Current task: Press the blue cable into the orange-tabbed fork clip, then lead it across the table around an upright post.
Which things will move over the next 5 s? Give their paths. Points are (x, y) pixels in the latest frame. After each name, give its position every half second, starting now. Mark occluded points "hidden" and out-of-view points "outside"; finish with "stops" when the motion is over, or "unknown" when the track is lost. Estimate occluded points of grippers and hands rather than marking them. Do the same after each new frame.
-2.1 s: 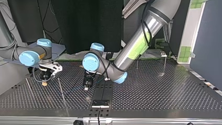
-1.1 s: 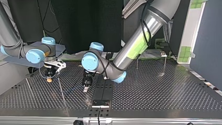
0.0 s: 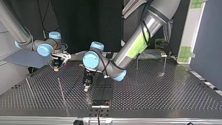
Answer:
robot's left gripper: (86, 88) (86, 88) (86, 88) (87, 88) (88, 89) (88, 89) (89, 88) (95, 84) (90, 80) (87, 80) (83, 80)
robot's right gripper: (58, 68) (59, 65) (60, 62) (62, 58) (59, 56) (58, 55) stops

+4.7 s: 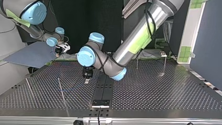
robot's left gripper: (86, 80) (78, 78) (66, 74) (65, 77) (70, 79) (76, 78) (78, 79) (88, 81) (93, 83) (96, 82) (100, 77)

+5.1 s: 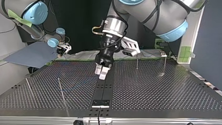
robot's left gripper: (100, 76) (102, 68) (105, 60) (109, 50) (115, 41) (119, 36) (123, 30) (123, 31) stops

